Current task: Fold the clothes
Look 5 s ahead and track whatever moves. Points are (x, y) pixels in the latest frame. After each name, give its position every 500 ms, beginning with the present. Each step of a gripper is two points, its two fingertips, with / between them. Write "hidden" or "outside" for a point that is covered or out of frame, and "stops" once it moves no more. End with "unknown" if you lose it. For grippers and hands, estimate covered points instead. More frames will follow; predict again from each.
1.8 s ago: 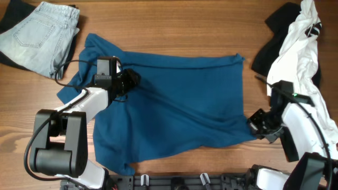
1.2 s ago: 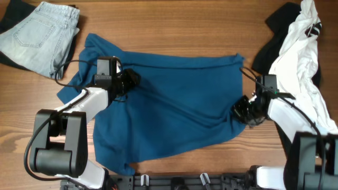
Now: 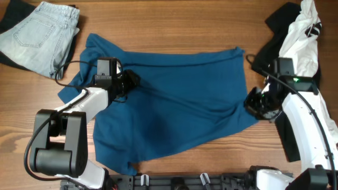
robot's left gripper: (131, 84)/(140, 78) (131, 83)/(140, 77) (131, 83)/(140, 77) (131, 83)/(140, 77) (131, 83)/(140, 77) (131, 84)/(140, 78) (129, 84)/(146, 73) (127, 87)/(142, 77) (120, 126)/(130, 119) (118, 158)/(131, 152) (129, 168)/(145, 165)
robot's right gripper: (247, 112)/(248, 113) (229, 138)/(235, 143) (227, 136)/(233, 142) (231, 127)/(236, 136) (237, 117)/(242, 128) (240, 119)/(240, 119) (238, 115)/(238, 115) stops

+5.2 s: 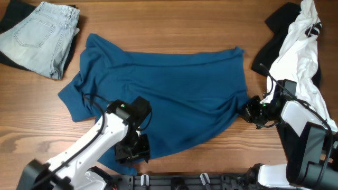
robot's left gripper: (133, 166)/(147, 162) (132, 162)/(146, 158) (122, 164)/(142, 154) (119, 168)/(135, 160) (120, 173)/(133, 166) (129, 172)/(130, 172) (134, 167)/(134, 167) (138, 158)/(138, 158) (142, 146)/(142, 146) (142, 146)/(142, 146) (142, 143)/(142, 143)
robot's right gripper: (237, 113)/(237, 113) (237, 113)/(237, 113) (237, 113)/(237, 113) (237, 113)/(237, 113) (237, 113)/(237, 113) (237, 113)/(237, 113) (237, 113)/(237, 113) (237, 112)/(237, 112) (242, 111)/(242, 111) (248, 118)/(249, 118) (253, 121)/(253, 121)

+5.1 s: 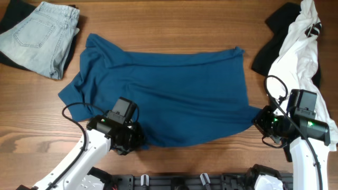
robot's left gripper: (142, 144)/(143, 143) (150, 136)/(150, 136) (155, 148)/(159, 148) (151, 154)/(162, 152) (153, 161)/(170, 159) (156, 166)/(166, 165) (154, 164)/(170, 162) (159, 155)/(166, 154) (168, 152)/(168, 152) (160, 153)/(161, 153) (141, 153)/(141, 153)

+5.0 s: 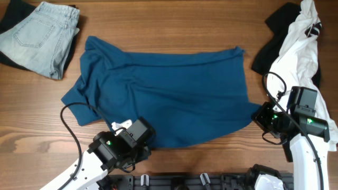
blue t-shirt: (161, 94) (160, 92) (159, 90) (159, 88) (160, 90) (164, 97) (162, 98) (160, 97) (159, 92) (158, 88) (158, 87)
robot's left gripper: (141, 153)/(141, 153) (127, 142)/(127, 142) (110, 131)/(110, 131) (100, 119)/(100, 119) (99, 118)/(99, 118) (99, 118)/(99, 118) (98, 118)/(99, 117) (99, 116)/(99, 116) (103, 108)/(103, 108) (97, 107)/(97, 107) (87, 101)/(87, 101)
robot's right gripper: (253, 116)/(253, 116) (252, 115)/(252, 115) (252, 115)/(252, 115) (251, 115)/(251, 115) (244, 127)/(244, 128) (235, 149)/(235, 150) (232, 151)/(232, 151) (234, 146)/(234, 146) (244, 127)/(244, 127) (247, 108)/(247, 108) (229, 100)/(229, 101)

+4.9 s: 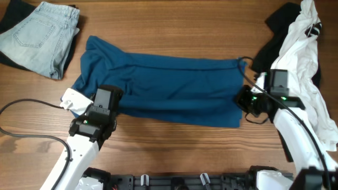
robot's left gripper: (88, 103)/(88, 103) (94, 100)/(94, 100) (101, 96)/(101, 95) (101, 92)/(102, 91) (98, 93)/(115, 74) (102, 78)/(118, 64) (104, 67)/(116, 58) (112, 65)/(126, 55) (111, 50)/(128, 41) (110, 59)/(127, 50) (109, 58)/(126, 49)
robot's right gripper: (232, 99)/(233, 99) (228, 103)/(228, 103) (228, 104)/(228, 104) (225, 82)/(234, 89) (223, 80)/(236, 88) (223, 76)/(238, 83) (226, 64)/(245, 71) (231, 58)/(253, 65) (230, 56)/(252, 63) (230, 55)/(252, 61) (226, 63)/(246, 70)

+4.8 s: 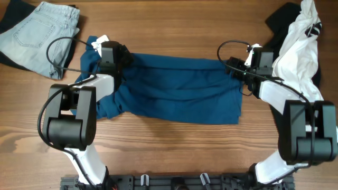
robot's left gripper: (109, 58)/(126, 50) (110, 57)/(126, 49) (109, 58)/(127, 48) (110, 57)/(126, 49) (121, 52)/(121, 52) (122, 52)/(122, 52) (120, 41)/(120, 41) (119, 44)/(119, 44) (117, 41)/(117, 41) (124, 47)/(126, 46) (121, 57)/(131, 52)
robot's right gripper: (227, 64)/(248, 70) (234, 60)/(239, 62) (236, 61)/(237, 61) (236, 62)/(236, 62) stops

